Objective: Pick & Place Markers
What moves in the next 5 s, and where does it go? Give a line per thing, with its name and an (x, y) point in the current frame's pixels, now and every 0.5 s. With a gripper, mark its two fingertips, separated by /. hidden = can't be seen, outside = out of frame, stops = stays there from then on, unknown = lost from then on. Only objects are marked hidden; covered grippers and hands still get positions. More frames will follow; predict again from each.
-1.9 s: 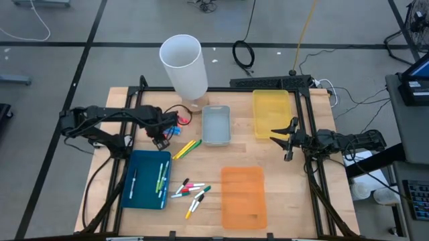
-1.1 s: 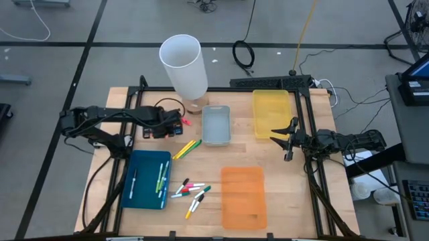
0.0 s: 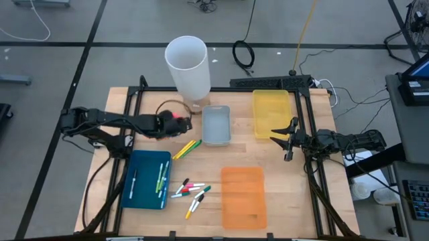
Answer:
robot's left gripper: (179, 129)/(184, 127) (167, 136)/(170, 130) (162, 128)/(163, 122) (161, 136)/(161, 130) (166, 138)/(165, 133) (166, 138)/(166, 133) (166, 139)/(166, 133) (167, 144)/(167, 139) (166, 143)/(166, 138) (161, 145)/(161, 140) (159, 146)/(159, 140)

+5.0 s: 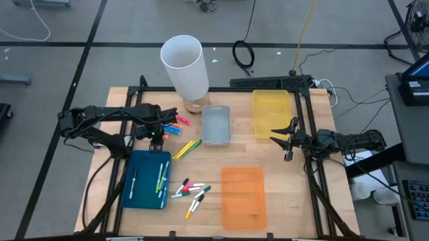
orange marker: (158, 136) (158, 136) (158, 136) (157, 137) (157, 138) (156, 139) (158, 139) (163, 123) (174, 113) (192, 122) (191, 123)
robot's left gripper: (159, 146)/(159, 140) (159, 147)/(160, 142) (157, 149)/(157, 144) (155, 141)/(155, 132) (159, 142)/(159, 134) (160, 142)/(160, 135) (162, 139)/(162, 137) (173, 129)/(174, 127) (182, 112)/(184, 111) (179, 112)/(185, 108) (163, 124)/(166, 114)

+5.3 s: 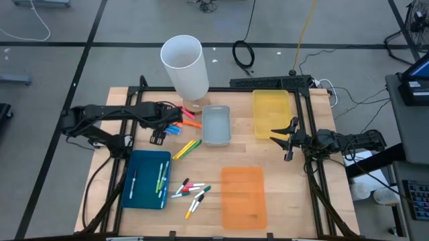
purple marker: (162, 130) hidden hidden hidden hidden hidden hidden (211, 114) (220, 122) (222, 126) (222, 127)
robot's left gripper: (163, 133)/(166, 123) (161, 135)/(163, 126) (164, 141)/(165, 132) (163, 139)/(164, 136) (166, 129)/(167, 127) (180, 123)/(182, 122) (197, 117)/(199, 118) (213, 123)/(215, 124) (221, 128)/(223, 131) stops
robot's right gripper: (271, 137)/(272, 132) (271, 137)/(272, 132) (271, 137)/(272, 132) (271, 137)/(272, 132) (271, 137)/(272, 132) (271, 137)/(272, 132) (271, 137)/(272, 132) (270, 137)/(272, 132) (270, 137)/(272, 132) (272, 136)/(273, 130) (278, 132)/(277, 127)

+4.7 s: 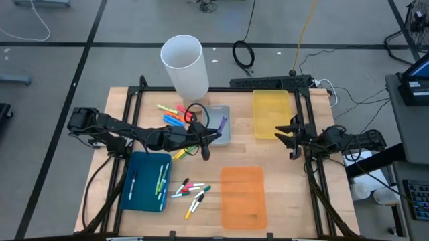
purple marker: (222, 127) (222, 127) (222, 127) (221, 129) (221, 129) (221, 127) (221, 127) (221, 128) (221, 128) (235, 118) (264, 109)
robot's left gripper: (221, 131)/(222, 134) (221, 132)/(222, 135) (220, 132)/(221, 135) (220, 133)/(221, 136) (219, 131)/(221, 133) (220, 131)/(221, 134) (220, 132)/(221, 134) (219, 126)/(222, 134) (217, 123)/(224, 138) stops
robot's right gripper: (276, 133)/(276, 128) (276, 123)/(277, 119) (245, 121)/(247, 116) (222, 128)/(223, 120) (224, 143)/(223, 131) (215, 135)/(216, 123) (215, 130)/(215, 125) (215, 130)/(215, 128) (215, 131)/(215, 128) (232, 120)/(233, 118) (261, 107)/(263, 106)

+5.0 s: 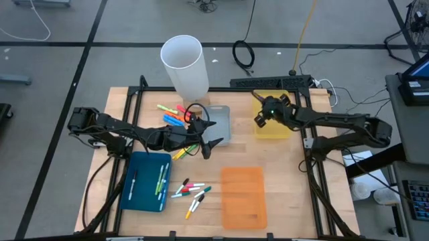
purple marker: (264, 109) (267, 111) (267, 114) (266, 118) stops
blue marker: (172, 122) (172, 122) (172, 122) (172, 122) (172, 122) hidden hidden hidden (174, 125) (170, 134) (166, 142)
robot's left gripper: (217, 123)/(224, 138) (217, 121)/(224, 137) (209, 126)/(215, 141) (173, 120)/(185, 128) (169, 122)/(181, 130) (170, 117)/(176, 131) (158, 115)/(160, 128) (157, 112)/(160, 122) (171, 112)/(171, 112) (172, 117)/(172, 117) (166, 134)/(166, 134)

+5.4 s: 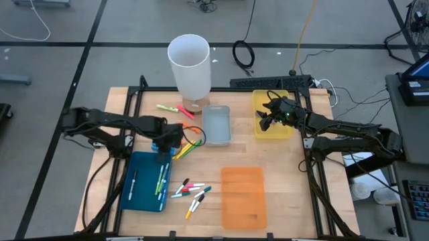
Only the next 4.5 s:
blue marker: (163, 149) (162, 150) (161, 151) (160, 152) (159, 153) (158, 153) (156, 152) (156, 147) (157, 137) (159, 127)
teal tray with pens: (145, 181) (148, 182) (150, 183) (150, 185) (149, 189) (147, 191) stops
robot's left gripper: (170, 150)/(170, 151) (170, 150)/(170, 151) (172, 151)/(172, 152) (168, 159)/(168, 159) (169, 156)/(169, 160) (166, 151)/(167, 159) (167, 149)/(168, 156) (164, 153)/(165, 159) (165, 152)/(165, 153) (166, 152)/(166, 152)

